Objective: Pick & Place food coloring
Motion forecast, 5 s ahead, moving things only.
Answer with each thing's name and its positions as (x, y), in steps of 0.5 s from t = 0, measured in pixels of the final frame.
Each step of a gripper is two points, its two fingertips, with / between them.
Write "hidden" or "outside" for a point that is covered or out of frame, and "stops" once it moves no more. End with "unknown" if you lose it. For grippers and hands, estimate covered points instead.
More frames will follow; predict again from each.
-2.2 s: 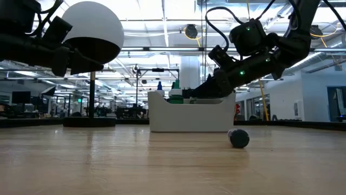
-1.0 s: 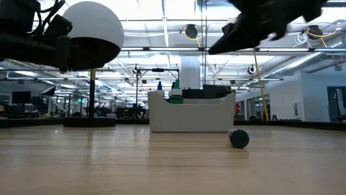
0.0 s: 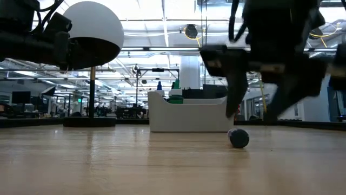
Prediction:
dark food coloring bottle: (238, 138) (232, 137) (196, 86) (165, 43) (162, 39) (164, 39) (162, 40) (161, 41) (161, 41) (163, 44) (164, 44)
robot's left gripper: (106, 61)/(106, 61) (106, 62)/(106, 62) (106, 59)/(107, 58) (126, 43)/(126, 41) (159, 42)/(163, 31) (158, 50)/(165, 37) (161, 44)/(165, 35) (162, 43)/(164, 38) (162, 43)/(163, 40) (161, 45)/(162, 42) (162, 42)/(163, 39)
robot's right gripper: (251, 126)/(222, 118) (246, 158)/(220, 148) (233, 154)/(223, 150) (159, 48)/(158, 44) (162, 50)/(162, 46) (160, 46)/(160, 41) (159, 49)/(160, 45) (156, 48)/(156, 44) (156, 48)/(157, 44) (162, 55)/(161, 48) (168, 57)/(167, 48)

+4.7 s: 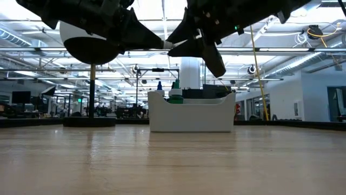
dark food coloring bottle: (164, 44) (164, 43) (163, 43) (168, 46) (190, 66) (200, 50) (198, 43) (204, 58) (216, 74) (206, 77) (203, 90)
robot's left gripper: (162, 43)/(162, 40) (162, 42)/(163, 39) (162, 43)/(162, 40) (161, 43)/(162, 34) (150, 29)/(142, 17) (148, 29)/(139, 18) (147, 32)/(138, 24) (147, 33)/(138, 24) (150, 40)/(146, 32) (145, 49)/(137, 44) (140, 47)/(129, 41)
robot's right gripper: (167, 58)/(166, 49) (167, 54)/(167, 47) (165, 51)/(165, 47) (166, 52)/(166, 48) (196, 74)/(194, 70) (202, 68)/(199, 65) (207, 40)/(205, 38) (203, 60)/(202, 61) (238, 70)/(236, 70) (213, 75)/(209, 74) (210, 89)/(207, 88)

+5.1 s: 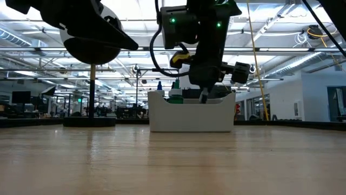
green food coloring bottle: (176, 103) (176, 103) (176, 103) (178, 103) (180, 103) (182, 103) stops
robot's left gripper: (141, 46)/(129, 40) (141, 47)/(130, 41) (141, 47)/(130, 41) (140, 49)/(129, 43) (140, 49)/(129, 43) (140, 49)/(129, 43) (140, 48)/(129, 42) (136, 37)/(121, 30) (142, 71)/(141, 71) (146, 99)/(146, 99) (150, 105)/(150, 105)
robot's right gripper: (210, 92)/(207, 91) (212, 99)/(209, 99) (212, 101)/(209, 100) (213, 106)/(210, 105) (217, 109)/(214, 108) (217, 107)/(209, 106) (213, 86)/(206, 83) (217, 55)/(216, 55) (243, 78)/(243, 78) (241, 97)/(241, 97) (234, 113)/(234, 113)

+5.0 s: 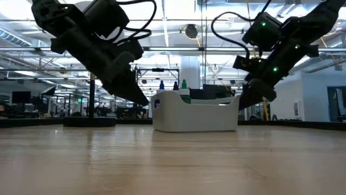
white plastic caddy: (195, 113) (191, 113) (185, 113) stops
green food coloring bottle: (184, 103) (178, 103) (175, 103) stops
robot's left gripper: (150, 105)/(150, 105) (147, 109)/(147, 108) (146, 108)/(147, 108) (146, 109)/(146, 109) (135, 119)/(135, 119) (122, 92)/(122, 92) (118, 40)/(118, 40) (89, 30)/(89, 30) (86, 23)/(85, 23) (85, 20)/(85, 20) (78, 31)/(78, 31)
robot's right gripper: (234, 112)/(234, 112) (229, 122)/(229, 122) (224, 120)/(224, 120) (225, 122)/(225, 122) (231, 120)/(231, 120) (239, 83)/(239, 83) (244, 51)/(244, 51) (256, 57)/(256, 57) (261, 43)/(261, 43) (262, 43)/(262, 43) (269, 46)/(269, 46)

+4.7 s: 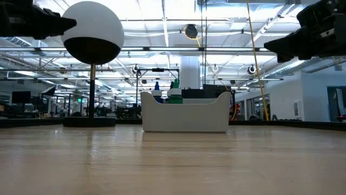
robot's left gripper: (78, 19)/(78, 19) (80, 44)/(80, 44) (75, 41)/(75, 41) (75, 59)/(75, 59) (77, 60)/(77, 60) stops
robot's right gripper: (266, 47)/(266, 47) (271, 47)/(271, 47) (278, 50)/(278, 50) (279, 60)/(279, 60) (277, 63)/(277, 63) (276, 60)/(276, 60) stops

